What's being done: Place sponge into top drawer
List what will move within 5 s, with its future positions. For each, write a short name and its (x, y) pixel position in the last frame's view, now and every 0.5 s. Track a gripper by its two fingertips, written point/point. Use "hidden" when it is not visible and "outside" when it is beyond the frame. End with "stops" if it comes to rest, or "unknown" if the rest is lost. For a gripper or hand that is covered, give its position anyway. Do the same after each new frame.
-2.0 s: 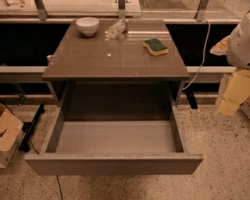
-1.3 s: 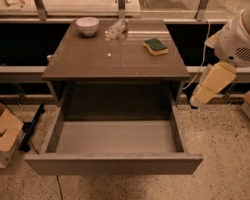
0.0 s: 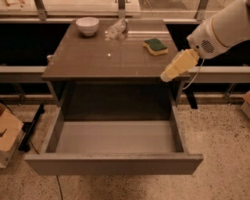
green and yellow sponge: (155, 47) (155, 47) (155, 47) (155, 47) (155, 47) (155, 47) (155, 47) (155, 47) (155, 47) (153, 46) (150, 43)
robot gripper with yellow fingers: (163, 79)/(187, 38) (156, 74)/(183, 39) (149, 67)/(177, 38) (144, 61)/(169, 37) (142, 57)/(166, 36) (141, 55)/(164, 36) (138, 53)/(161, 36) (137, 52)/(159, 37) (139, 50)/(160, 38) (144, 47)/(157, 40) (144, 45)/(154, 38)

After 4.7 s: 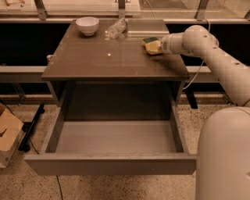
green and yellow sponge: (153, 46) (150, 41) (147, 40) (146, 42) (146, 48) (145, 55) (141, 66) (135, 85) (128, 106) (129, 114) (129, 123)
robot gripper with yellow fingers: (146, 46)/(156, 41) (144, 43)/(154, 36) (142, 43)/(153, 34) (141, 47)/(152, 34) (141, 53)/(153, 39) (140, 61)/(152, 46) (137, 72)/(147, 56) (133, 91)/(141, 75) (126, 112)/(134, 96) (126, 120)/(134, 105) (125, 128)/(134, 115)

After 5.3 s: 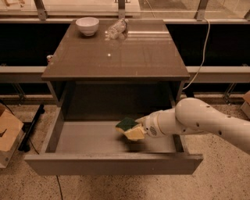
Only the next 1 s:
robot gripper with yellow fingers: (125, 134)/(134, 121) (124, 135)/(139, 119) (122, 137)/(144, 117)

